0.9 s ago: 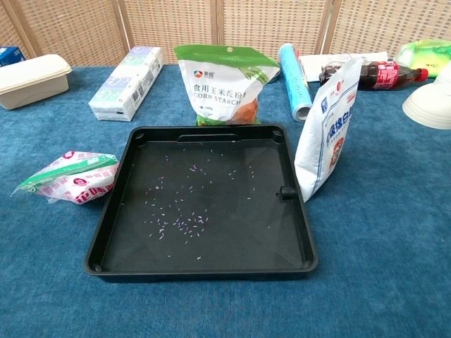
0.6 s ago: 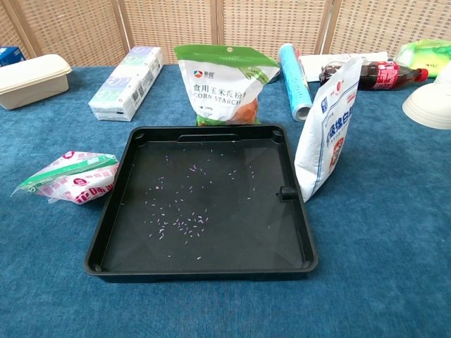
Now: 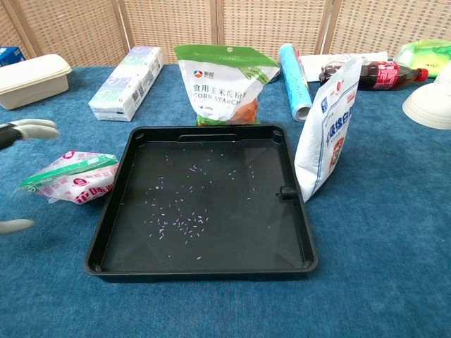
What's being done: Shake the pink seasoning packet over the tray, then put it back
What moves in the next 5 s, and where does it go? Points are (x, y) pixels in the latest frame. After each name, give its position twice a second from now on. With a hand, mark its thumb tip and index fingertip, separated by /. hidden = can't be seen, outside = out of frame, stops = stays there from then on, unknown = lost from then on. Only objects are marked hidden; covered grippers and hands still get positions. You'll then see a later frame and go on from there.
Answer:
pink seasoning packet: (75, 177) (81, 173) (73, 169) (67, 160) (56, 164) (62, 153) (83, 125) (89, 123) (101, 117) (108, 108) (111, 98)
robot hand: (34, 223)/(58, 134) (89, 207)/(107, 127) (90, 190)/(87, 143) (85, 182)/(80, 140) (64, 192)/(81, 149) (62, 182)/(92, 146) (80, 150)/(112, 125) (87, 150)/(120, 128) (94, 145)/(127, 127) (100, 134)/(132, 117) (104, 122)/(136, 110)

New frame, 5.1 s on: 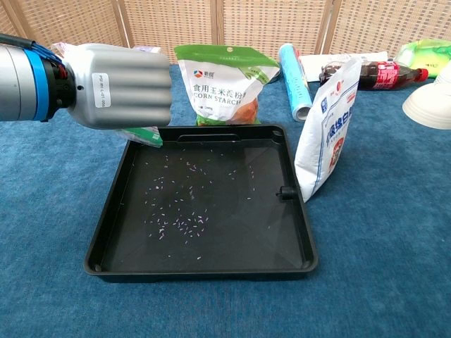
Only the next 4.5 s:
pink seasoning packet: (111, 96) (104, 99) (86, 113) (47, 122) (43, 140) (66, 145) (85, 152) (87, 153) (86, 157) (86, 157)
robot hand: (104, 120)/(137, 109) (98, 126)/(130, 108) (85, 138)/(113, 113) (57, 146)/(71, 105) (59, 159)/(60, 115) (84, 162)/(84, 122) (88, 168)/(112, 107) (68, 157)/(99, 84) (18, 158)/(61, 82) outside

